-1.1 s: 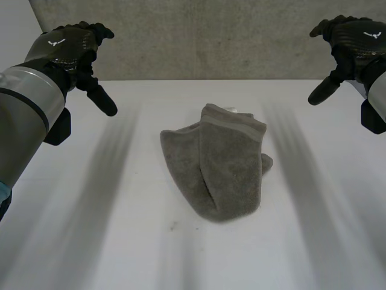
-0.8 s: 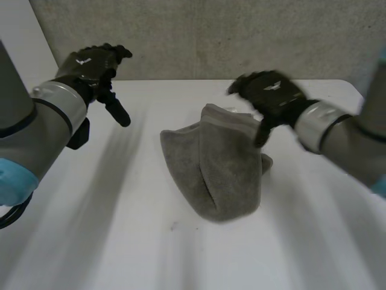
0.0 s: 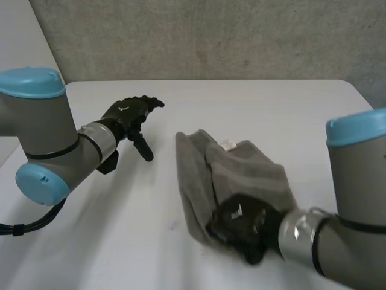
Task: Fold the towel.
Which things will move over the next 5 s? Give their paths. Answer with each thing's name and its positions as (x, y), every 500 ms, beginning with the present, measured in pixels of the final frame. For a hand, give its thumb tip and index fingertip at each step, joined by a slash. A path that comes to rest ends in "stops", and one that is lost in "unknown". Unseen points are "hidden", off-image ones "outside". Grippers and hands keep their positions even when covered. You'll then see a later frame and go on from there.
gray towel: (233, 191) (238, 202) (232, 193) (236, 192) (240, 191) (249, 191) (241, 170) (178, 72) (191, 146) (187, 148) (177, 141)
left robot hand: (150, 158)/(162, 105) (166, 159)/(179, 120) (171, 152)/(182, 135) (165, 188)/(177, 166) (159, 225)/(171, 197) (146, 230)/(161, 197) (124, 161)/(135, 133) (104, 36)/(112, 24) (110, 154)/(116, 127) (98, 142)/(104, 114) (97, 122)/(102, 94)
right robot hand: (252, 260)/(209, 232) (232, 173)/(204, 130) (220, 147)/(209, 129) (281, 184)/(252, 155) (343, 221)/(294, 182) (303, 179)/(270, 134) (236, 158)/(223, 140) (249, 70)/(232, 47) (264, 179)/(245, 146) (270, 193)/(253, 144) (251, 198)/(236, 162)

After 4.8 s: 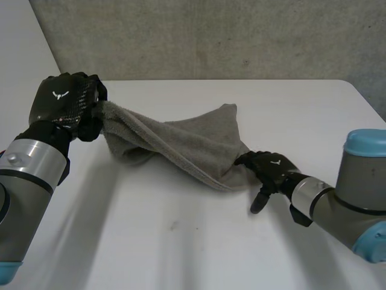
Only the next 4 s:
gray towel: (181, 145) (170, 134) (197, 126) (224, 118) (224, 127) (217, 140) (210, 153) stops
left robot hand: (98, 129)/(104, 100) (96, 111)/(98, 83) (104, 104)/(108, 78) (111, 97)/(119, 73) (110, 124)/(117, 99) (106, 161)/(113, 134) (102, 197)/(109, 168) (108, 199)/(116, 176) (112, 201)/(119, 181)
right robot hand: (255, 210)/(236, 163) (247, 179)/(236, 160) (285, 127)/(273, 108) (323, 76)/(310, 55) (328, 97)/(314, 78) (324, 137)/(311, 119) (320, 178)/(307, 161) (319, 180)/(305, 163) (318, 181)/(305, 164)

